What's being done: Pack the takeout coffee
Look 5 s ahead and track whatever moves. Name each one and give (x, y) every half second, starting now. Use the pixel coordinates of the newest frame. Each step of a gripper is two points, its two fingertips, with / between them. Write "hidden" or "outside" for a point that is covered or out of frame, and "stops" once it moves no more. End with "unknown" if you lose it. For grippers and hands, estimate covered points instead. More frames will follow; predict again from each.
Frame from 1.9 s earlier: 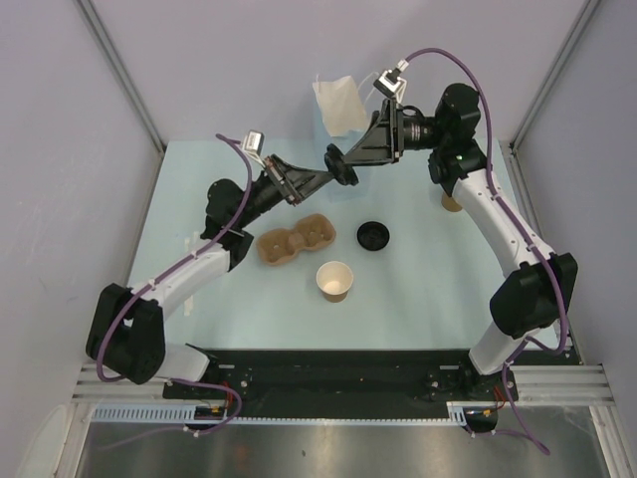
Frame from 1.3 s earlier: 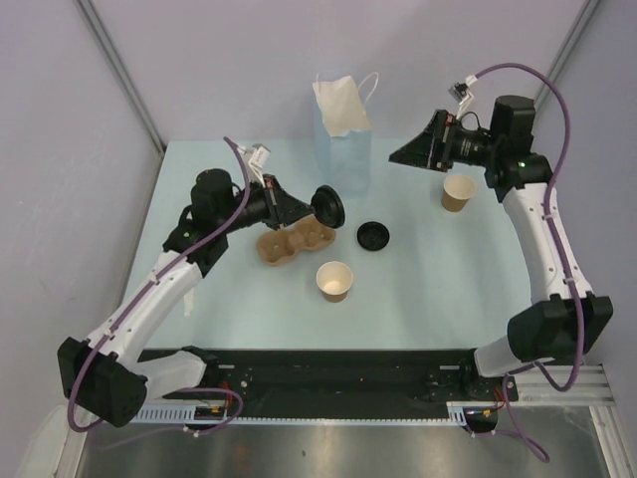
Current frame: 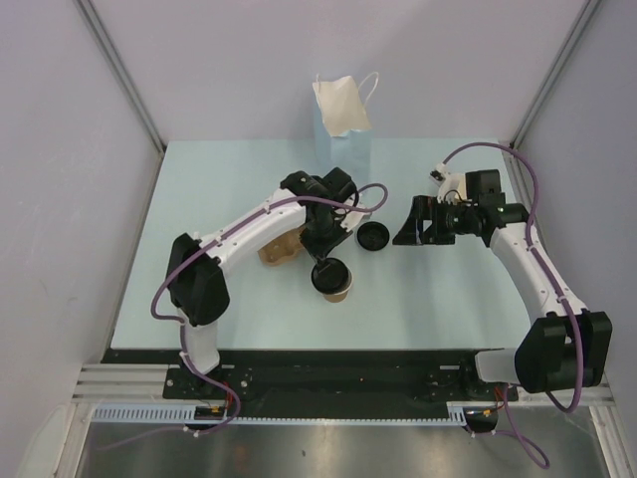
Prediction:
robot's left gripper: (321, 263)/(321, 263) (324, 262)/(324, 262) (325, 262)/(325, 262) (325, 261)/(328, 265) (315, 229)/(325, 238) (304, 252)/(309, 257) (325, 267)/(326, 267) (331, 275)/(332, 275) stops
robot's right gripper: (394, 241)/(417, 241) (397, 238)/(418, 239) (398, 238)/(419, 238) (399, 238)/(420, 238) (396, 236)/(415, 235) (357, 247)/(364, 243) (339, 264)/(341, 264) (336, 273)/(337, 273) stops

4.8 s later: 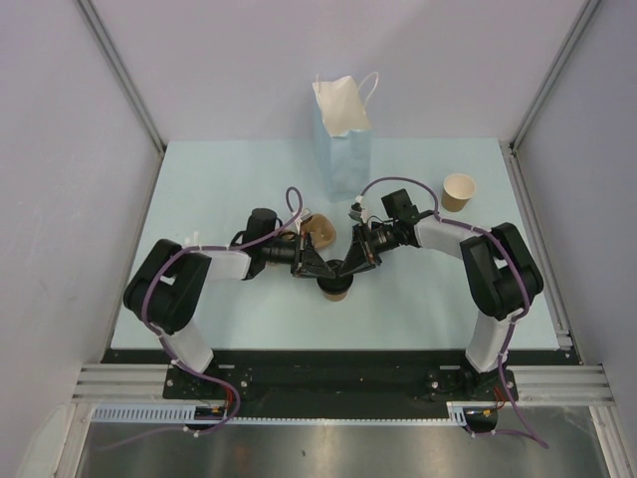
robot's left gripper: (334, 275)/(334, 275) (333, 275)/(333, 275) (335, 272)/(335, 271) (336, 267)/(336, 267) (337, 281)/(337, 281) (334, 278)/(334, 278) (339, 283)/(339, 283) (343, 292)/(343, 292) (344, 284)/(344, 284) (344, 288)/(344, 288) (346, 263)/(346, 263)

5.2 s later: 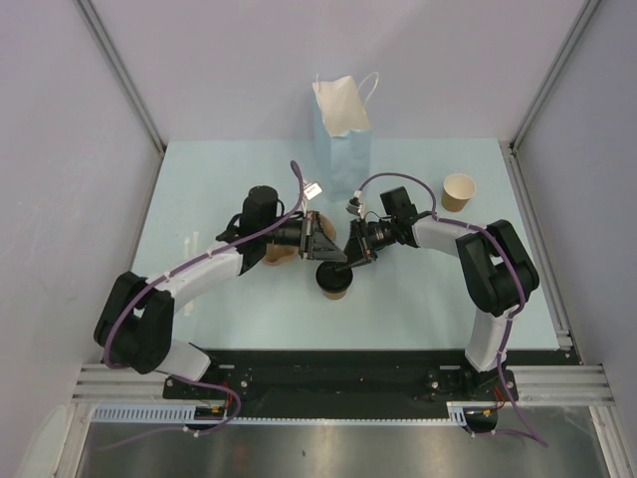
robot's left gripper: (347, 258)/(347, 258) (343, 289)/(343, 289) (334, 257)/(334, 257) (332, 261)/(332, 261) (322, 249)/(330, 249) (312, 224)/(324, 234) (326, 248)/(339, 268) (329, 252)/(343, 278) (331, 254)/(343, 281) (327, 261)/(339, 288) (326, 263)/(337, 287)
robot's right gripper: (336, 268)/(337, 268) (336, 268)/(337, 268) (336, 268)/(337, 268) (336, 267)/(336, 267) (332, 265)/(333, 266) (348, 243)/(353, 243) (377, 243)/(388, 244) stops

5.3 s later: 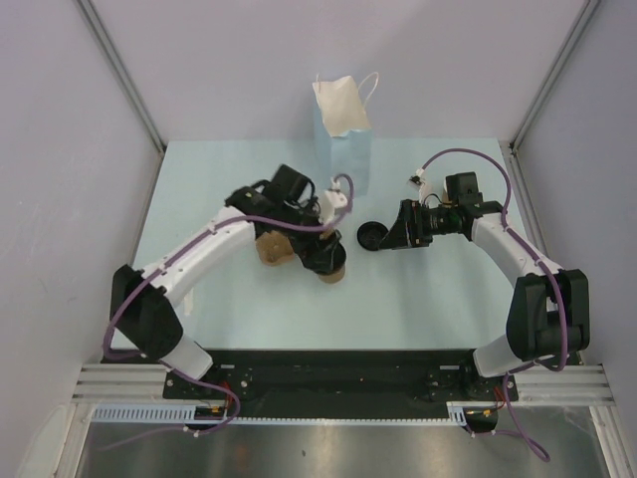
black cup lid: (328, 257) (219, 192) (211, 196) (204, 201) (202, 201) (202, 201) (202, 201) (202, 201) (202, 201) hidden (202, 201)
brown paper cup: (330, 265) (224, 199) (214, 203) (206, 208) stops
black cup lid: (373, 236) (373, 236) (373, 236) (373, 236) (373, 236) (373, 236) (374, 235) (400, 231) (456, 233) (465, 238) (463, 240)
robot's left gripper: (318, 244)/(330, 266) (206, 188)/(229, 193) (190, 201)/(214, 204) (188, 202)/(216, 205) (178, 171)/(208, 177) (183, 169)/(214, 177) (195, 178)/(225, 186) (200, 181)/(230, 188) (259, 190)/(283, 207) (269, 207)/(290, 223) (293, 237)/(299, 251)
robot's right gripper: (380, 246)/(391, 246) (378, 244)/(390, 245) (379, 246)/(391, 246) (383, 239)/(397, 239) (387, 222)/(403, 218) (380, 235)/(395, 231) (383, 233)/(394, 230) (403, 232)/(404, 232) (478, 231)/(480, 232) (474, 242)/(489, 243) (470, 215)/(494, 213)

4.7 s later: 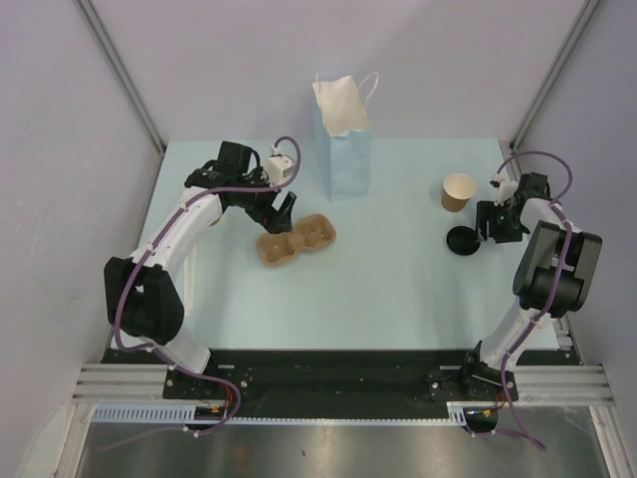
brown cardboard cup carrier: (296, 240) (296, 240) (296, 240) (297, 240) (307, 241) (319, 244) (326, 246) (328, 248) (327, 250) (324, 257) (320, 257)
robot's left gripper: (272, 210)/(292, 229) (300, 240)/(304, 253) (309, 240)/(310, 252) (311, 247)/(311, 250) (321, 240)/(321, 240) (334, 236)/(334, 236) (339, 234)/(339, 234) (341, 234)/(341, 234) (341, 238)/(341, 238) (337, 242)/(337, 242) (332, 236)/(332, 236)
robot's right gripper: (475, 240)/(496, 240) (443, 214)/(465, 211) (424, 221)/(444, 219) (423, 223)/(442, 221) (409, 220)/(421, 221) (358, 218)/(362, 219) (349, 219)/(352, 220) (346, 217)/(348, 219) (344, 221)/(344, 221) (348, 230)/(348, 230) (354, 230)/(354, 230)

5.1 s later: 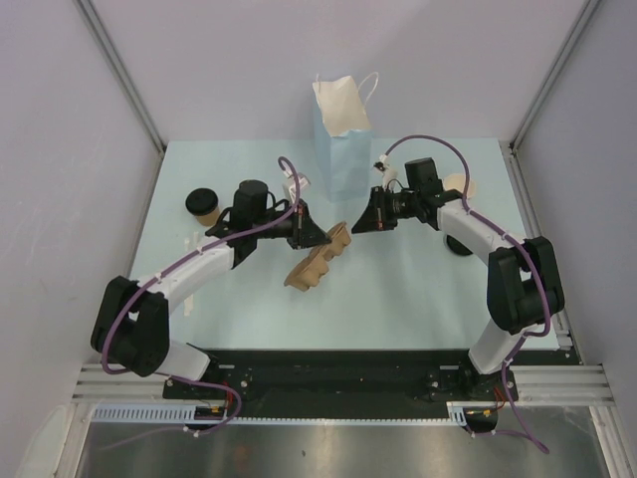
robot's right gripper: (353, 230)/(353, 230) (343, 227)/(345, 228) (339, 228)/(342, 229) (342, 224)/(344, 225) (339, 224)/(341, 226) (335, 224)/(340, 228) (339, 223)/(341, 225) (338, 221)/(340, 224) (339, 220)/(340, 221) (338, 228)/(339, 229) (336, 229)/(339, 232)

